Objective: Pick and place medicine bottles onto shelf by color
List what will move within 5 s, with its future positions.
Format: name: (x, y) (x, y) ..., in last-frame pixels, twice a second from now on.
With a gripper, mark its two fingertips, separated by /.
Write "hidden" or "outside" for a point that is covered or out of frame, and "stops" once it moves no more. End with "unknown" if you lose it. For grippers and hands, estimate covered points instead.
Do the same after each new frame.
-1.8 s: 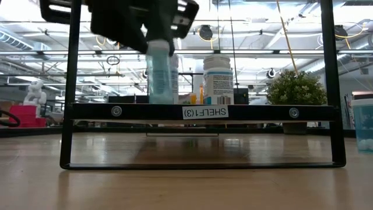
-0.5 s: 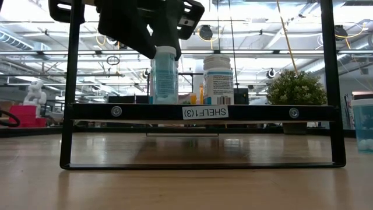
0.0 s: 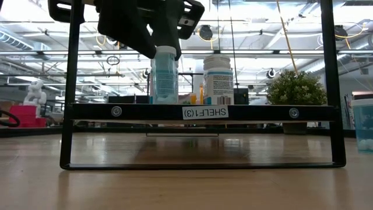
robot's left gripper: (174, 58)/(153, 57) (181, 56)/(145, 53) (179, 15)/(145, 9) outside (107, 1)/outside outside outside outside stops
robot's right gripper: outside outside outside outside outside/(264, 1) (313, 8)/(302, 29) (349, 73)/(336, 84) (360, 90)/(344, 98) (362, 86)/(345, 97) (360, 83)/(344, 95) (369, 96)/(353, 105)

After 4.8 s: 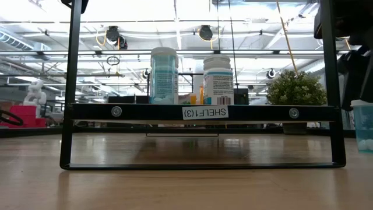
blue pill bottle: (365, 125) (366, 125) (366, 125) (344, 93) (317, 53) (290, 13) (273, 2) (257, 3) (242, 10) (235, 26) (233, 38)
robot's right gripper: (364, 94)/(348, 104) (371, 99)/(359, 105) (369, 99)/(359, 104) (364, 87)/(354, 94) (323, 37)/(315, 48) outside/(286, 3) outside outside outside (240, 3)/(235, 17) (243, 22)/(232, 30)

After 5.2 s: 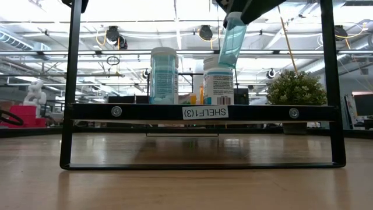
blue pill bottle: (233, 40) (235, 47) (238, 53) (238, 57) (238, 61) (237, 65) (234, 71) (231, 78) (230, 81) (229, 81) (226, 80)
robot's right gripper: (244, 23)/(231, 29) (245, 33)/(229, 37) (257, 35)/(237, 40) (255, 29)/(234, 34) (253, 44)/(233, 48) (252, 42)/(233, 49) (247, 49)/(229, 54) (246, 59)/(228, 64) (246, 60)/(229, 65) (250, 59)/(226, 67) (243, 54)/(220, 62)

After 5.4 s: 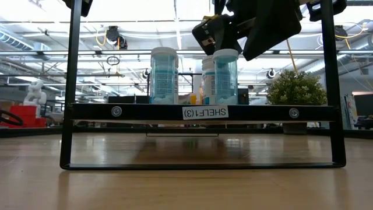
robot's left gripper: outside outside outside outside outside outside outside (113, 22)/(113, 22) (102, 43)/(101, 43) (95, 39)/(94, 39) (92, 39)/(91, 38)
robot's right gripper: (247, 55)/(223, 64) (249, 55)/(225, 64) (245, 51)/(223, 60) (247, 15)/(229, 26) outside outside (282, 8)/(282, 8) (297, 40)/(297, 40) (306, 54)/(306, 54) (311, 50)/(311, 50) (317, 50)/(317, 50)

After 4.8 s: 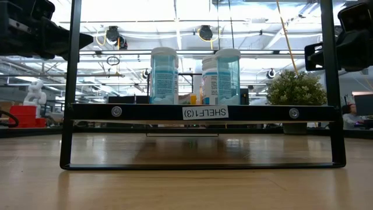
robot's left gripper: (93, 39)/(92, 39) (89, 37)/(89, 37) (88, 36)/(87, 35) (88, 35)/(88, 34) (90, 37)/(90, 36) (93, 54)/(93, 54) (90, 57)/(90, 57) (86, 48)/(86, 48) stops
robot's right gripper: (313, 54)/(313, 54) (322, 38)/(322, 38) (320, 45)/(320, 45) (305, 52)/(305, 52) (304, 54)/(304, 54) (303, 53)/(303, 53) (302, 42)/(302, 42) stops

